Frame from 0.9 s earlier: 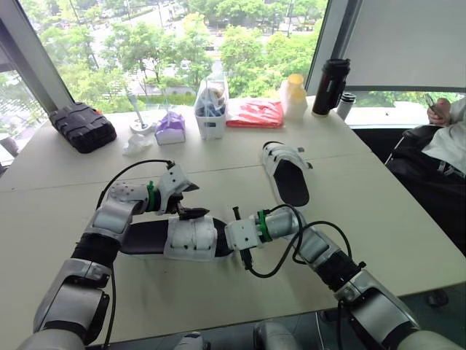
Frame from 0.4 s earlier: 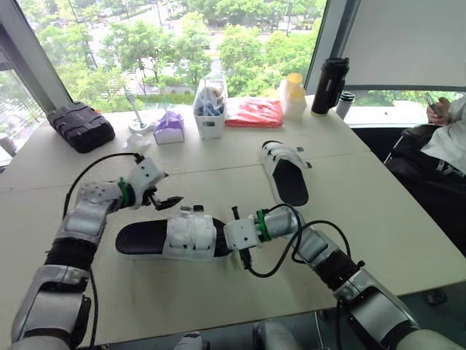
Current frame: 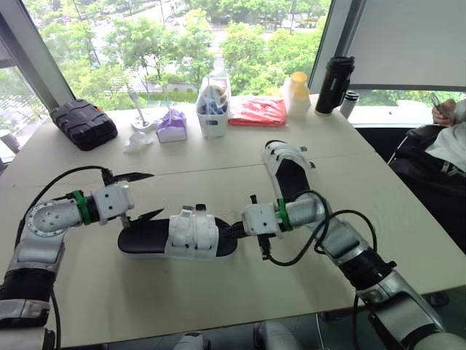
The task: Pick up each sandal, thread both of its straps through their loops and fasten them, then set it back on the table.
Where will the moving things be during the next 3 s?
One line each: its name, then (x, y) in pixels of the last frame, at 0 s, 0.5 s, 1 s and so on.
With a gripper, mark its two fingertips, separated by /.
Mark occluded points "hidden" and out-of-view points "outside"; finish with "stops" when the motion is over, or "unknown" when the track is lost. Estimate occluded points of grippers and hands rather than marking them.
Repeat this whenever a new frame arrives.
white sandal with black insole: (177, 237) (177, 237) (177, 237) (170, 216) (158, 181) stops
left gripper: (154, 175)/(165, 209) (170, 201)/(165, 233) (196, 207)/(186, 236) (189, 189)/(189, 211) (161, 155)/(181, 168) (149, 150)/(174, 162) (143, 152)/(171, 165)
right gripper: (218, 231)/(218, 235) (236, 216)/(236, 219) (244, 210)/(244, 213) (244, 208)/(244, 211) (239, 208)/(240, 212) (235, 208)/(235, 211) (234, 208)/(234, 211)

